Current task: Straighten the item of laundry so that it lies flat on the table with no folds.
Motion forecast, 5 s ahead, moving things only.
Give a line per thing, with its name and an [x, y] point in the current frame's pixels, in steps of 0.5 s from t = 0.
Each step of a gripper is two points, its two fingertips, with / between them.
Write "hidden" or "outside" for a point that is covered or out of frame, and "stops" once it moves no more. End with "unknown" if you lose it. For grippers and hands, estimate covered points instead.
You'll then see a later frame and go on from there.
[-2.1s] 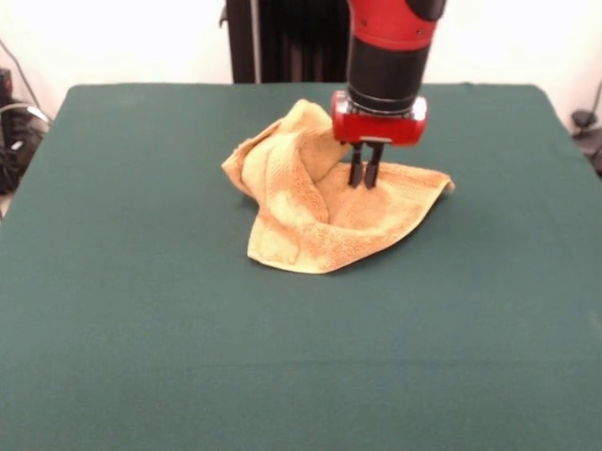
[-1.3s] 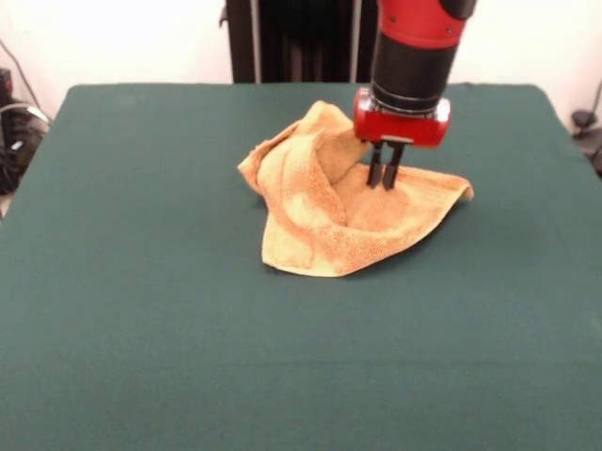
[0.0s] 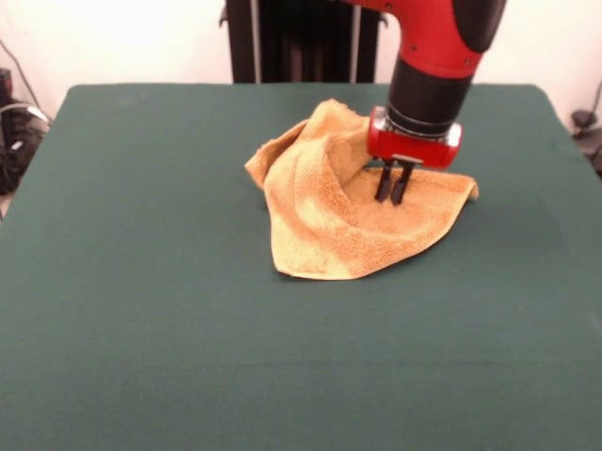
orange towel: [351, 194] [354, 195] [359, 197] [364, 199] [361, 200] [309, 199] [239, 183] [243, 182] [250, 183] [255, 184] [291, 194]
gripper: [391, 205]/[391, 205] [393, 207]/[393, 207] [398, 212]/[398, 212] [403, 215]/[403, 215] [399, 216]/[399, 216] [338, 213]/[338, 213] [268, 193]/[268, 193] [281, 194]/[281, 194] [287, 195]/[287, 195] [292, 196]/[292, 196] [328, 211]/[328, 211]

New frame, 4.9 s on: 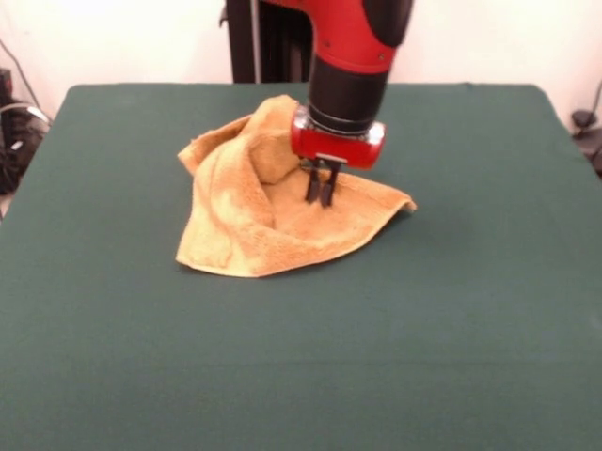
orange towel: [285, 192] [313, 205] [340, 221] [348, 225] [348, 225] [348, 225] [348, 225] [348, 225] [348, 225] [348, 225] [339, 223]
gripper: [319, 206]/[319, 206] [354, 224]/[354, 224] [376, 231]/[376, 231] [383, 232]/[383, 232] [383, 232]/[383, 232] [383, 232]/[383, 232] [383, 232]/[383, 232] [382, 232]/[382, 232] [389, 237]/[353, 228] [387, 236]/[352, 227] [355, 224]/[322, 215]

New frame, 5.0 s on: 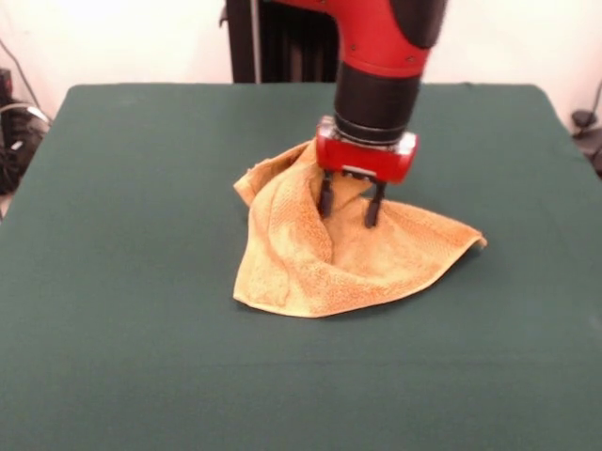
orange towel: [346, 225] [276, 196] [247, 184] [234, 176] [196, 162] [194, 162] [195, 164] [196, 165] [197, 166] [200, 168] [206, 171]
gripper: [368, 229]/[334, 221] [287, 195]/[256, 188] [253, 187]/[223, 182] [248, 184]/[219, 182] [203, 166]/[176, 166] [204, 165]/[175, 165] [208, 168]/[178, 168] [210, 170]/[179, 168] [213, 170]/[182, 166] [222, 175]/[192, 169] [225, 177]/[194, 170]

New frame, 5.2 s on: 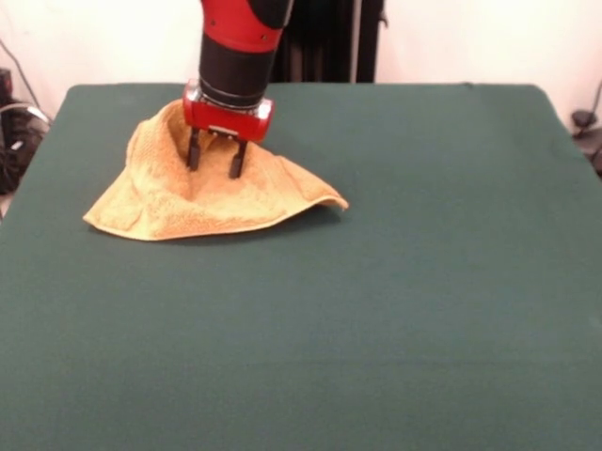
orange towel: [209, 173] [226, 179] [246, 187] [273, 196] [285, 202] [290, 204] stops
gripper: [232, 180]/[201, 173] [246, 185]/[216, 176] [269, 194]/[239, 184] [295, 203]/[264, 192] [312, 212]/[282, 201] [312, 213]/[282, 201] [312, 214]/[282, 201] [312, 215]/[283, 201] [317, 211]/[288, 197] [343, 199]/[312, 186] [387, 194]/[352, 182]

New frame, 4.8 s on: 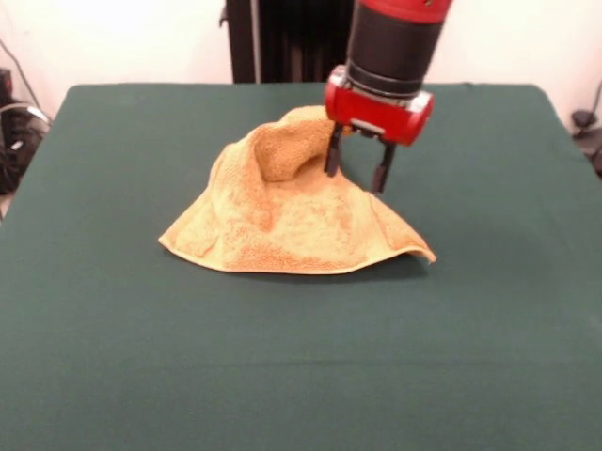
orange towel: [293, 204] [293, 204] [288, 203] [278, 201] [277, 200] [257, 179] [229, 153] [221, 143] stops
gripper: [372, 194]/[339, 181] [381, 198]/[349, 186] [305, 199]/[277, 187] [281, 195]/[254, 183] [286, 193]/[258, 183] [273, 174]/[245, 167] [239, 139]/[213, 135] [239, 132]/[213, 130] [245, 138]/[218, 136] stops

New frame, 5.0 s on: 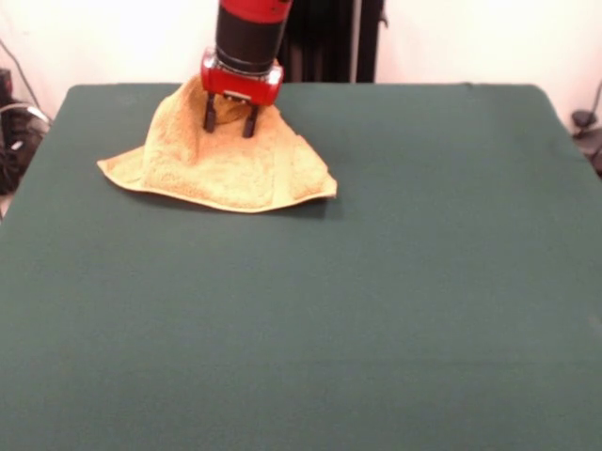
orange towel: [222, 144] [222, 144] [222, 144] [221, 145] [221, 146] [221, 146] [220, 143] [211, 135] stops
gripper: [245, 142]/[217, 135] [245, 142]/[217, 134] [245, 142]/[218, 133] [246, 141]/[220, 131] [247, 142]/[221, 131] [247, 141]/[222, 130] [246, 138]/[220, 129] [228, 127]/[201, 120] [228, 128]/[200, 124] stops

